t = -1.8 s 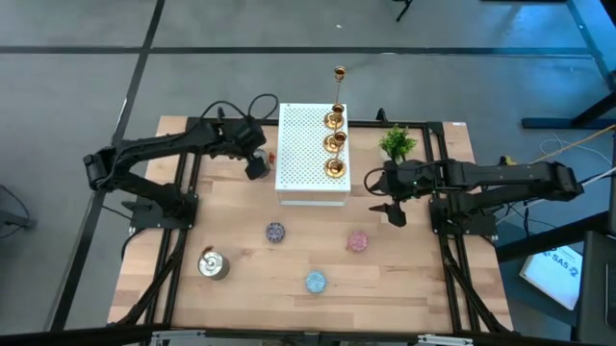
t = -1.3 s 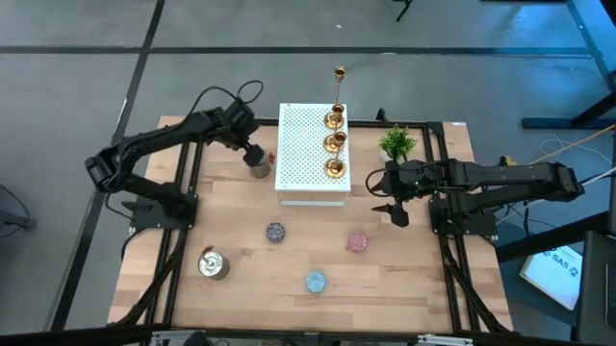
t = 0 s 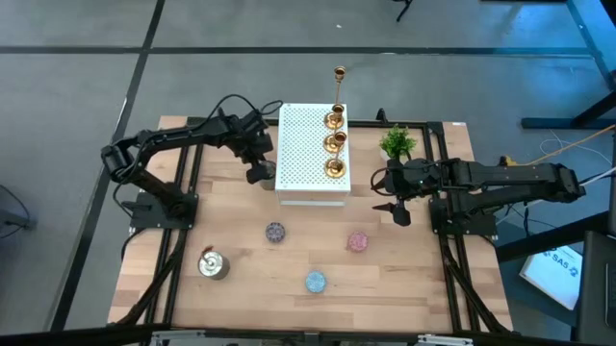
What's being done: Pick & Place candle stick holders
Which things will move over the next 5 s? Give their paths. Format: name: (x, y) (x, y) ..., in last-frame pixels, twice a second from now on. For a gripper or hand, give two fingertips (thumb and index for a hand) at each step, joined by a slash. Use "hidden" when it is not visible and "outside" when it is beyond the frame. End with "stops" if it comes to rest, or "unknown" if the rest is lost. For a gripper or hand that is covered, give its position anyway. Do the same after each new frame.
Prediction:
robot's left gripper: (266, 161)/(269, 177) (266, 161)/(268, 178) (263, 151)/(266, 169) (254, 147)/(261, 164) (249, 149)/(256, 166) (249, 149)/(256, 166) (249, 149)/(256, 166) (251, 148)/(257, 165) (259, 141)/(262, 161) (262, 145)/(262, 165) (265, 152)/(266, 170)
robot's right gripper: (373, 207)/(372, 190) (378, 215)/(372, 196) (386, 223)/(377, 205) (383, 195)/(386, 178) (387, 196)/(390, 179) (387, 209)/(386, 191) (384, 203)/(385, 185) stops

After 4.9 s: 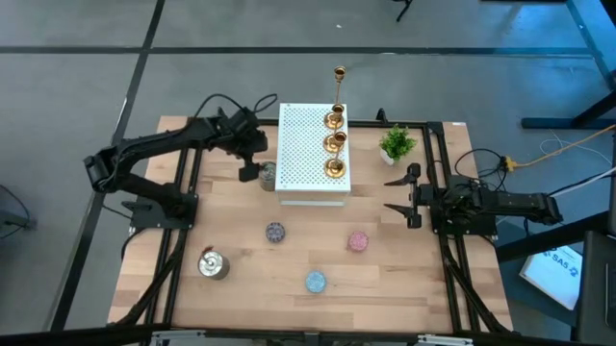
glass candle jar with red tag: (268, 176) (268, 176) (268, 177) (269, 177) (270, 176) (270, 175) (269, 174) (268, 167) (268, 138) (267, 110) (287, 103)
operator's hand: outside outside outside outside outside outside outside outside outside (211, 340)/(198, 329) (238, 336)/(226, 323)
robot's left gripper: (264, 150)/(265, 169) (265, 154)/(266, 175) (268, 161)/(268, 181) (269, 165)/(270, 185) (272, 163)/(274, 183) (271, 162)/(273, 183) (268, 162)/(271, 182) (259, 159)/(264, 176) (239, 131)/(249, 149) (248, 85)/(261, 105) (289, 88)/(298, 107)

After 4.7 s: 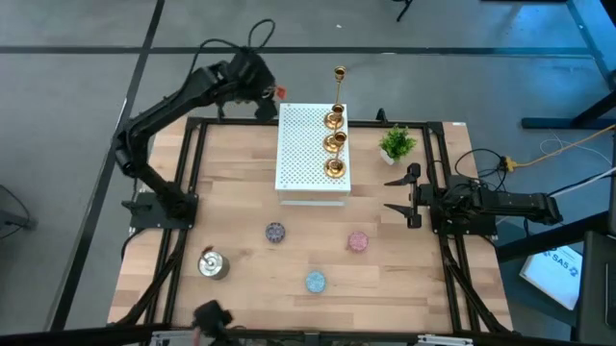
glass candle jar with red tag: (267, 98) (300, 107) (303, 109) (307, 112) (310, 114) (308, 115) (306, 116) stops
operator's hand: (211, 340)/(198, 329) (256, 333)/(244, 319) (261, 335)/(250, 323) (265, 336)/(256, 323) (268, 335)/(259, 322) (268, 332)/(258, 321) (266, 331)/(255, 320) (265, 330)/(254, 318) (265, 330)/(253, 315) (246, 341)/(237, 329) (231, 339)/(221, 326)
robot's left gripper: (263, 81)/(275, 101) (294, 94)/(302, 113) (298, 97)/(305, 116) (302, 102)/(309, 121) (305, 99)/(312, 118) (304, 103)/(312, 120) (300, 105)/(309, 123) (300, 103)/(309, 121) (302, 101)/(311, 121) (291, 98)/(300, 120) (275, 111)/(280, 131)

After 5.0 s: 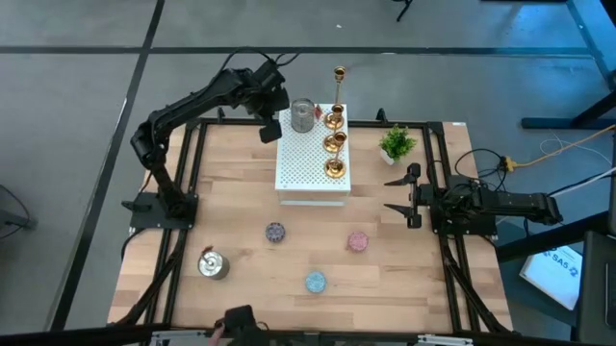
operator's hand: (231, 339)/(221, 326) (237, 336)/(233, 324) (243, 333)/(241, 322) outside outside outside outside outside outside outside outside
robot's left gripper: (275, 111)/(280, 131) (282, 115)/(282, 122) (291, 118)/(291, 118) (296, 112)/(296, 112) (302, 134)/(302, 134) (309, 121)/(309, 121) (301, 148)/(301, 148) (282, 189)/(282, 189) (259, 209)/(260, 214) (254, 215)/(253, 233) (257, 215)/(257, 234)

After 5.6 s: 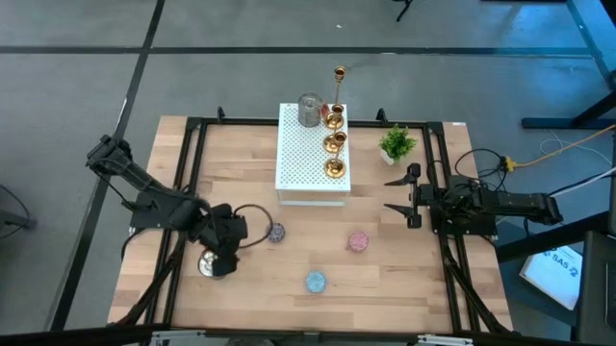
glass candle jar with red tag: (214, 265) (214, 265) (214, 265) (214, 264) (213, 260) (212, 257) (212, 256) (217, 253) (231, 241) (241, 226) (240, 224)
robot's left gripper: (237, 233)/(239, 260) (215, 246)/(219, 272) (212, 246)/(217, 273) (213, 248)/(217, 274) (212, 248)/(215, 272) (214, 245)/(218, 268) (219, 236)/(226, 255) (227, 231)/(232, 249) (241, 227)/(247, 244) (252, 215)/(259, 231) (249, 213)/(256, 232)

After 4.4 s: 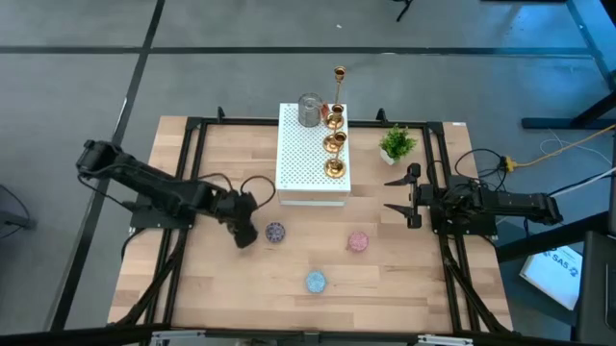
glass candle jar with red tag: (242, 227) (240, 225) (239, 225) (238, 226) (238, 228) (241, 230) (244, 229) (246, 227) (246, 224) (246, 220) (250, 209)
robot's left gripper: (252, 217)/(258, 233) (249, 213)/(256, 231) (240, 212)/(246, 233) (238, 215)/(243, 236) (235, 219)/(238, 240) (240, 220)/(242, 241) (240, 219)/(246, 238) (253, 215)/(256, 235) (253, 213)/(258, 233) (245, 210)/(251, 229) (242, 198)/(249, 217)

